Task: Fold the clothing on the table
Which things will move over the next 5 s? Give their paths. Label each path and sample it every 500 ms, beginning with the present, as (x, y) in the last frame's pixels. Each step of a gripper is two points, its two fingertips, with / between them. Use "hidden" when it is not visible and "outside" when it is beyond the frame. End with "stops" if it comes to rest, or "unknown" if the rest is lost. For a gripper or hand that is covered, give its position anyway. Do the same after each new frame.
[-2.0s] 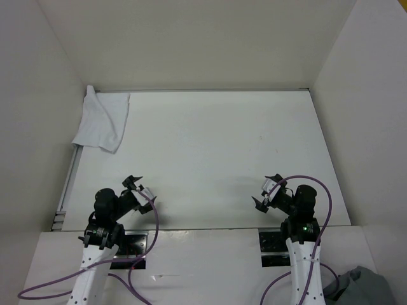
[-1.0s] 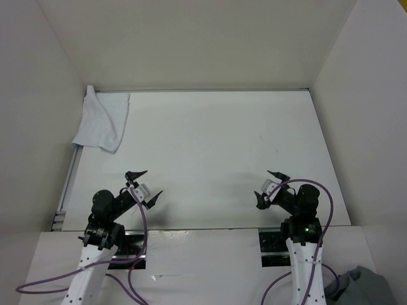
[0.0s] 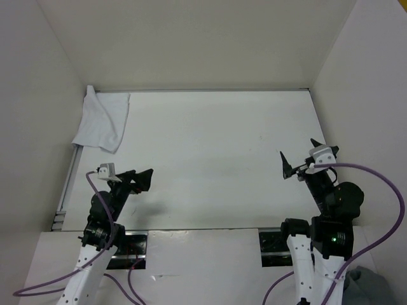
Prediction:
white cloth: (104, 121) (104, 121) (104, 121) (104, 121) (104, 121) (104, 121) (104, 121) (121, 131) (191, 152) (216, 159) (216, 159)
robot's left gripper: (136, 170)/(151, 169) (125, 168)/(131, 157) (129, 164)/(140, 158) (115, 105)/(136, 94) (119, 113)/(138, 109) (111, 126)/(128, 123) (118, 123)/(123, 122) (143, 134)/(143, 134) (185, 132)/(203, 129) (174, 168)/(192, 165) (178, 175)/(194, 172)
robot's right gripper: (282, 149)/(310, 138) (276, 146)/(301, 139) (263, 153)/(283, 142) (261, 150)/(279, 141) (263, 151)/(282, 142) (264, 152)/(284, 142) (266, 153)/(286, 143) (267, 153)/(288, 143) (273, 145)/(295, 140) (274, 136)/(292, 134) (267, 157)/(283, 153)

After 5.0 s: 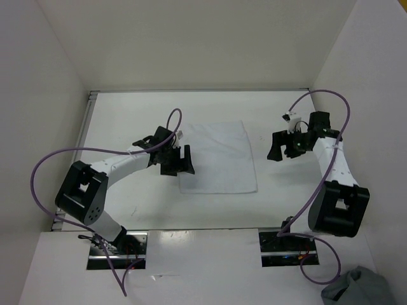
white cloth: (216, 159) (216, 159) (216, 159) (216, 159) (216, 159) (215, 158) (210, 152) (217, 154) (234, 166) (242, 173) (240, 170)
robot's left gripper: (178, 175)/(194, 172) (192, 175)/(192, 175) (197, 148)/(199, 149) (216, 132)/(216, 132) (221, 129)/(221, 129) (216, 131)/(216, 131) (202, 126)/(202, 126) (190, 136)/(190, 136) (213, 170)/(213, 170) (202, 164)/(202, 164) (200, 166)/(200, 166)
robot's right gripper: (267, 157)/(283, 153) (248, 163)/(258, 160) (245, 162)/(245, 162) (241, 166)/(241, 166) (235, 165)/(235, 165) (222, 170)/(222, 170) (223, 168)/(223, 168) (240, 144)/(240, 144) (237, 138)/(237, 138) (248, 148)/(248, 148) (250, 158)/(250, 158)

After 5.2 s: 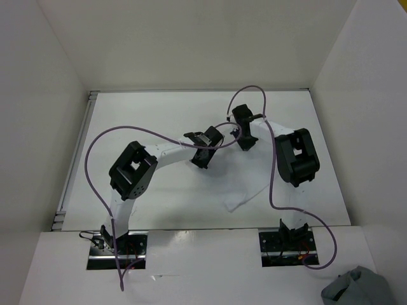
white cloth: (239, 168) (232, 149) (231, 146) (231, 146) (232, 145) (234, 141) (233, 137) (225, 134) (225, 139) (229, 151) (228, 163)
robot's left gripper: (200, 167)/(200, 167) (207, 168)/(207, 168) (191, 144)/(208, 151) (186, 167)/(201, 171) (199, 174)/(199, 174) (202, 165)/(202, 165) (203, 158)/(203, 158) (194, 161)/(194, 161) (193, 167)/(193, 167) (191, 164)/(191, 164) (188, 173)/(188, 173)
robot's right gripper: (246, 149)/(246, 149) (223, 126)/(228, 123) (239, 142)/(257, 134) (245, 155)/(264, 149) (253, 156)/(272, 152) (249, 166)/(267, 164) (251, 167)/(262, 167) (251, 157)/(252, 157) (258, 158)/(258, 158) (266, 158)/(266, 158) (268, 169)/(268, 168)

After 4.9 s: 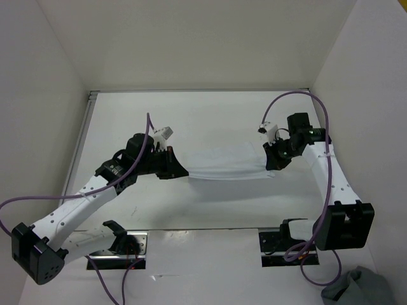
robot's left gripper: (187, 173)/(187, 173) (189, 175)/(189, 175) (191, 175)/(191, 175) (180, 142)/(189, 139) (195, 150)/(204, 150) (211, 167)/(212, 167) (209, 169)/(209, 169) stops
robot's right gripper: (268, 168)/(268, 168) (267, 170)/(267, 170) (265, 165)/(266, 164) (247, 136)/(255, 135) (258, 145)/(258, 145) (234, 163)/(234, 163) (244, 157)/(244, 157) (243, 151)/(243, 151) (223, 156)/(223, 156) (252, 137)/(252, 137) (254, 134)/(254, 134)

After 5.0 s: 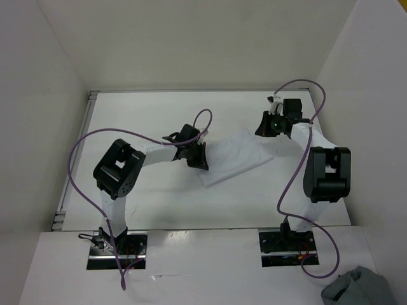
robot's left gripper: (208, 168)/(208, 168) (209, 164)/(209, 164) (208, 164)/(208, 164) (207, 163)/(207, 163) (207, 163)/(207, 163) (215, 160)/(217, 160) (216, 163)/(217, 163) (215, 167)/(217, 167) (207, 174)/(209, 173) (209, 165)/(211, 165) (210, 169)/(212, 169)
robot's right gripper: (255, 133)/(255, 133) (256, 149)/(256, 149) (248, 158)/(248, 158) (251, 162)/(251, 162) (265, 154)/(267, 154) (272, 152)/(286, 156) (267, 146)/(276, 151) (265, 155)/(266, 155) (271, 139)/(272, 139) (264, 146)/(264, 146) (246, 149)/(246, 149)

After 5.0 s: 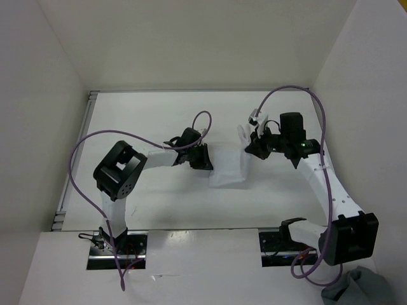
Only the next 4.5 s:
white cloth: (229, 162) (229, 165) (229, 169) (229, 172) (230, 173) (230, 173) (229, 172) stops
robot's left gripper: (210, 169)/(212, 168) (212, 168)/(214, 168) (212, 168)/(214, 168) (199, 163)/(202, 162) (222, 153)/(224, 154) (226, 184)/(228, 185) (220, 190)/(222, 191) (203, 176)/(206, 176) (211, 168)/(215, 169) (212, 169)/(215, 170)
robot's right gripper: (245, 149)/(246, 149) (229, 163)/(229, 163) (221, 180)/(224, 171) (226, 177)/(231, 159) (235, 171)/(235, 171) (236, 176)/(236, 176) (237, 174)/(237, 174) (236, 174)/(236, 174) (240, 165)/(240, 165) (240, 170)/(240, 170)

